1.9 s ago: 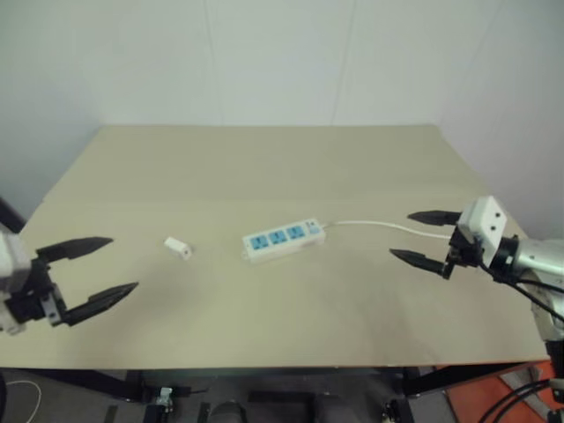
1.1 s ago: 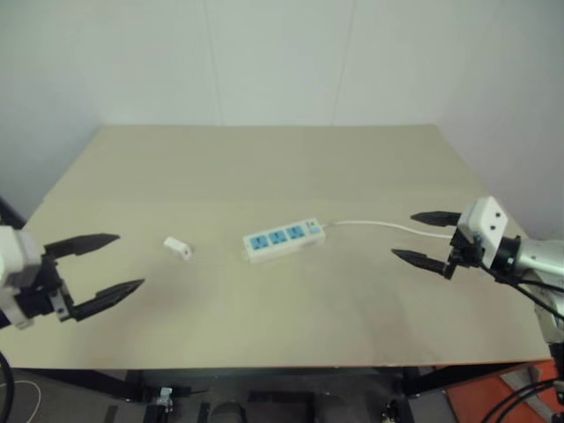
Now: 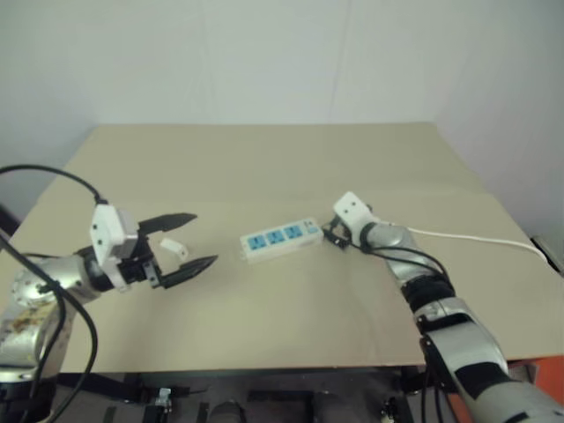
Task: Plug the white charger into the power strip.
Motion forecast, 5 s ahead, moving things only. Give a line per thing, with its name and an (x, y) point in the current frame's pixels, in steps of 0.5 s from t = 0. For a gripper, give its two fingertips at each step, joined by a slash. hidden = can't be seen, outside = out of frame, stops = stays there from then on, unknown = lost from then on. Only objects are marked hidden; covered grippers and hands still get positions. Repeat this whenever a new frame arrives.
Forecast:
white power strip with blue sockets: (281, 241) (262, 241) (264, 243) (272, 241) (279, 246) (279, 252) (280, 252) (280, 252) (275, 251) stops
left gripper: (197, 216)/(219, 256) (197, 220)/(218, 260) (202, 220)/(222, 261) (205, 220)/(224, 261) (206, 222)/(225, 263) stops
right gripper: (337, 214)/(322, 228) (320, 223)/(303, 246) (316, 236)/(305, 250) (319, 249)/(313, 256) (323, 266)/(318, 272) (337, 262)/(322, 282) (321, 254)/(301, 276) (307, 251)/(286, 272) (302, 250)/(282, 270) (303, 251)/(281, 271) (303, 254)/(279, 275)

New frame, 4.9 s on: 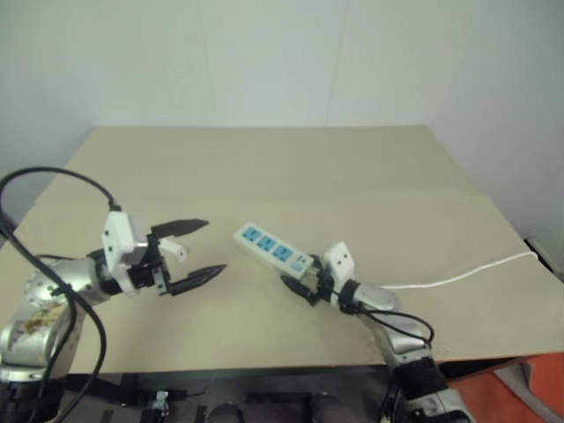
white power strip with blue sockets: (274, 251) (269, 252) (290, 241) (290, 257) (278, 278) (272, 283) (272, 283) (271, 280) stops
left gripper: (210, 222)/(227, 265) (209, 222)/(227, 265) (203, 212)/(220, 255) (196, 193)/(204, 237) (194, 196)/(180, 235) (200, 215)/(174, 245) (203, 231)/(169, 259) (201, 237)/(170, 264) (197, 242)/(173, 266) (193, 244)/(177, 262) (189, 247)/(181, 259)
right gripper: (305, 256)/(280, 276) (296, 249)/(274, 270) (316, 239)/(295, 259) (318, 247)/(305, 275) (305, 263)/(298, 296) (298, 267)/(293, 300) stops

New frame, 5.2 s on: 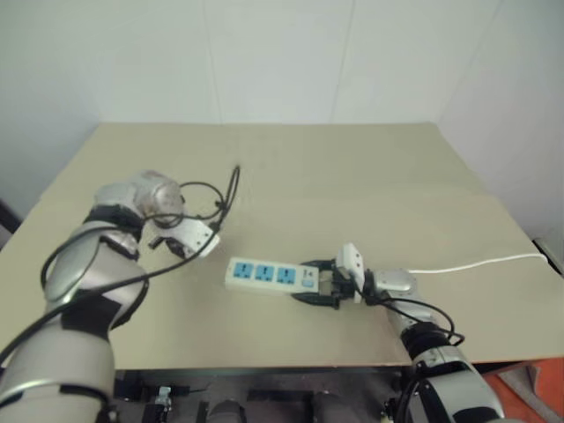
white charger: (186, 246) (264, 181) (259, 222) (271, 240) (281, 258) (282, 269) (284, 281) (287, 281) (287, 282) stops
white power strip with blue sockets: (272, 277) (269, 283) (270, 290) stops
left gripper: (194, 243)/(185, 257) (274, 174)/(274, 192) (273, 211)/(272, 231) (285, 228)/(285, 247) (293, 246)/(294, 263) (294, 258)/(294, 274) (294, 271)/(295, 286) (298, 271)/(299, 286) (297, 271)/(298, 286) (295, 274)/(296, 289) (294, 275)/(295, 290)

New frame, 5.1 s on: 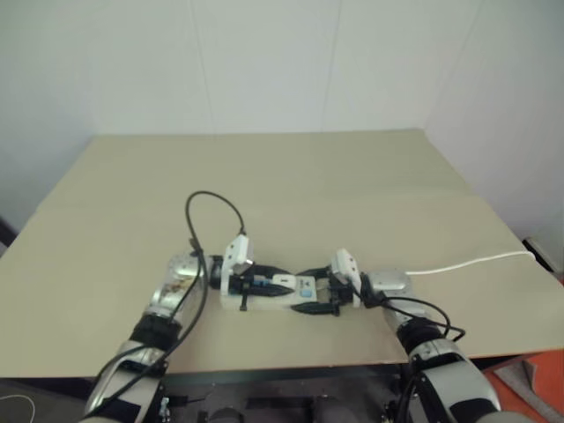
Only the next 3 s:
left gripper: (293, 275)/(295, 291) (293, 275)/(295, 291) (292, 275)/(293, 296) (285, 267)/(285, 303) (252, 257)/(253, 295) (219, 248)/(220, 287) (194, 241)/(196, 281)
right gripper: (295, 275)/(290, 307) (295, 275)/(290, 307) (295, 275)/(290, 307) (295, 274)/(290, 307) (321, 268)/(316, 301) (346, 261)/(342, 295) (366, 256)/(362, 289)

